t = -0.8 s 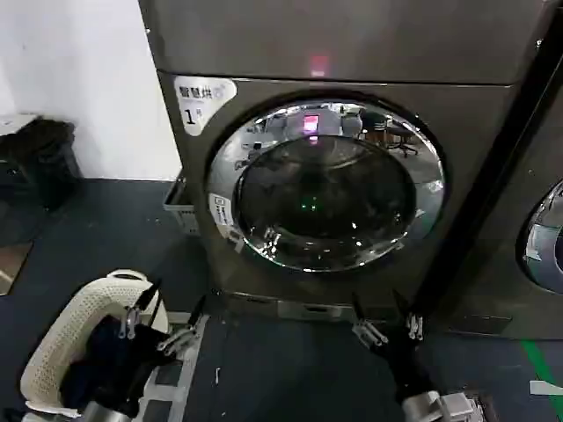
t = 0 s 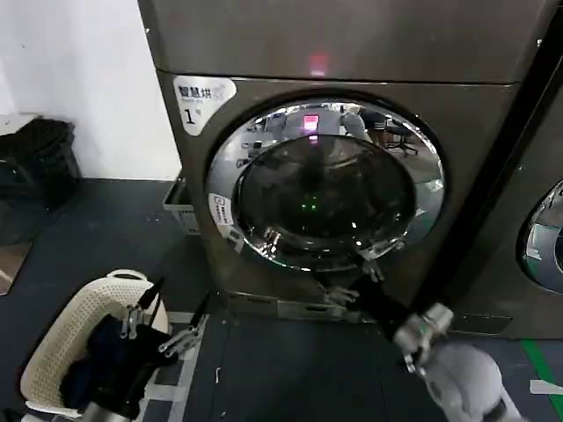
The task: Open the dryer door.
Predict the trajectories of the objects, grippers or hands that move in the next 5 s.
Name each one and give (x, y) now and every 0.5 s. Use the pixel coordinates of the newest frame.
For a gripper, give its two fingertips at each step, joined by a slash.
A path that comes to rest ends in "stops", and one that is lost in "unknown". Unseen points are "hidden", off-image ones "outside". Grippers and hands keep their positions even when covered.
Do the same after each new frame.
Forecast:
round chrome-rimmed glass dryer door: (325, 186) (325, 186) (325, 186) (325, 190) (323, 204) (326, 226) (332, 246) (355, 264) (405, 289) (463, 301) (519, 287)
left gripper: (164, 278)/(208, 294) (169, 274)/(214, 291) (162, 273)/(207, 290) (142, 265)/(185, 277) (97, 249)/(139, 254) (66, 225)/(109, 228) (102, 205)/(140, 215) (204, 218)/(230, 242) (291, 265)/(309, 305) (379, 291)/(395, 340) (449, 268)/(476, 317)
right gripper: (314, 274)/(349, 254) (259, 253)/(289, 224) (225, 241)/(254, 213) (207, 246)/(236, 215) (214, 290)/(235, 248) (243, 350)/(254, 297) (292, 380)/(295, 322) (331, 373)/(328, 316) outside outside outside

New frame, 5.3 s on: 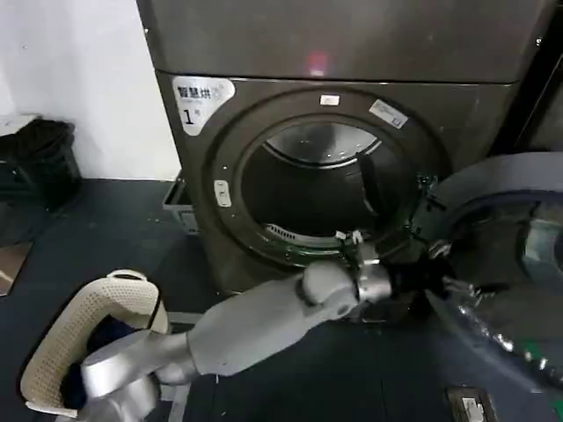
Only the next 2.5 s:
round chrome-rimmed glass dryer door: (538, 274) (549, 262) (541, 271) (538, 275) stops
left gripper: (472, 236)/(508, 287) (394, 211)/(433, 250) (258, 247)/(278, 289) (175, 272)/(182, 315) (125, 289)/(124, 331) (86, 302)/(77, 344)

